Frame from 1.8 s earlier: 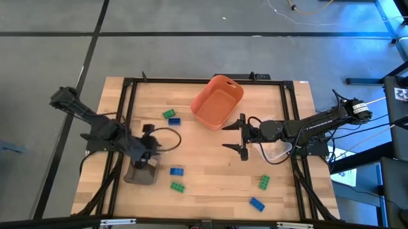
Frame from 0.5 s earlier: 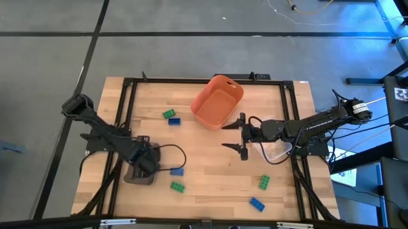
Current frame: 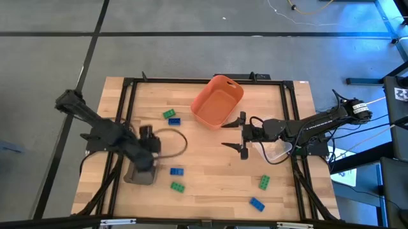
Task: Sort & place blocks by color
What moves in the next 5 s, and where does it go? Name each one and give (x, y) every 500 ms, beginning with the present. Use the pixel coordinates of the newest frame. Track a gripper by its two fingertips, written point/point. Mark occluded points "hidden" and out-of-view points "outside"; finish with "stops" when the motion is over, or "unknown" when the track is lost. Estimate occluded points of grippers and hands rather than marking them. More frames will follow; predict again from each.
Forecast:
robot's left gripper: (159, 145)/(158, 158) (172, 120)/(174, 133) (178, 120)/(180, 133) (177, 119)/(179, 132) (177, 120)/(179, 133) (177, 119)/(179, 131) (175, 115)/(176, 125) (180, 117)/(180, 126) (178, 118)/(178, 127) (171, 123)/(171, 127) (182, 124)/(182, 129)

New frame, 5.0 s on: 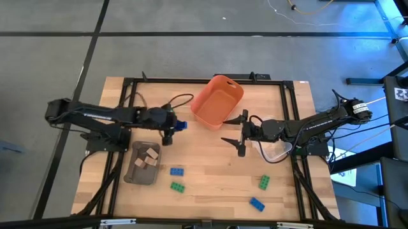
blue toy brick: (181, 125) (187, 126) (199, 134) (205, 132) (205, 132) (205, 132) (206, 132) (208, 130) (216, 112) (221, 100) (223, 103)
robot's left gripper: (182, 124)/(182, 129) (189, 124)/(190, 129) (202, 131)/(202, 137) (207, 129)/(208, 135) (207, 130)/(208, 136) (207, 129)/(208, 135) (207, 127)/(208, 135) (203, 129)/(205, 138) (189, 130)/(190, 140) stops
robot's right gripper: (221, 138)/(223, 123) (219, 135)/(222, 123) (211, 131)/(215, 122) (208, 136)/(212, 128) (207, 134)/(211, 127) (208, 132)/(210, 129) (208, 132)/(210, 129) (210, 130)/(211, 127) (219, 112)/(221, 109) (223, 101)/(226, 99) (223, 102)/(226, 100)

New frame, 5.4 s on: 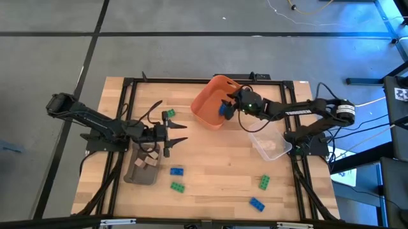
robot's left gripper: (187, 128)/(188, 137) (187, 129)/(188, 139) (187, 130)/(188, 139) (193, 149)/(190, 159) (184, 163)/(183, 172) (182, 165)/(181, 174) (182, 166)/(181, 175) (181, 167)/(180, 176) (180, 168)/(179, 176) (182, 159)/(181, 162) (203, 134)/(203, 138)
robot's right gripper: (222, 100)/(227, 96) (227, 117)/(230, 108) (234, 135)/(233, 124) stops

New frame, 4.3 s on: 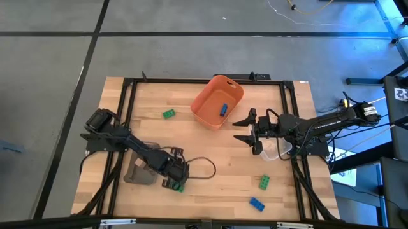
blue toy brick: hidden hidden (198, 126) (199, 130) (196, 129) (191, 128) (190, 126) (191, 128) stops
robot's left gripper: (180, 166)/(179, 171) (196, 141)/(196, 145) (201, 128)/(201, 131) (200, 129)/(201, 133) (199, 129)/(199, 132) (192, 127)/(193, 130) (192, 126)/(192, 129) (192, 128)/(193, 132) stops

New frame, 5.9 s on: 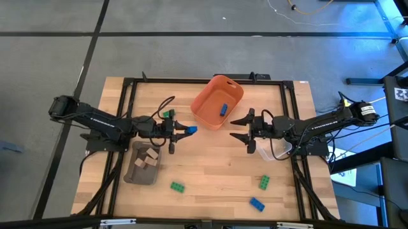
robot's right gripper: (230, 133)/(230, 123) (230, 133)/(230, 123) (230, 133)/(230, 123) (230, 133)/(230, 123) (230, 133)/(230, 122) (230, 133)/(230, 122) (230, 133)/(230, 122) (234, 136)/(234, 125) (237, 133)/(237, 124) (222, 122)/(226, 114) (214, 119)/(214, 119)

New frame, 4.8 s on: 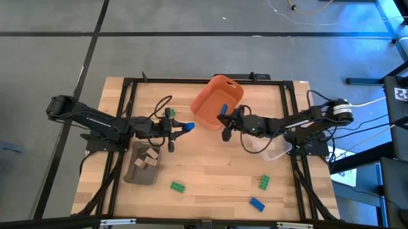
blue toy brick: (224, 109) (225, 109) hidden hidden hidden hidden (233, 122) (233, 122) (233, 122) (232, 122) (224, 125)
orange plastic bin: (217, 102) (220, 101) (227, 104) (231, 107) (229, 108) (229, 108) (229, 108) (229, 108) (229, 108) (227, 109) (221, 111)
robot's right gripper: (217, 117)/(218, 116) (212, 124)/(212, 124) (212, 126)/(212, 126) (212, 124)/(212, 124) (212, 122)/(212, 122) (221, 119)/(221, 119) (233, 114)/(233, 114) (237, 112)/(237, 112) (245, 100)/(245, 100) (255, 98)/(255, 98) (244, 101)/(244, 101)

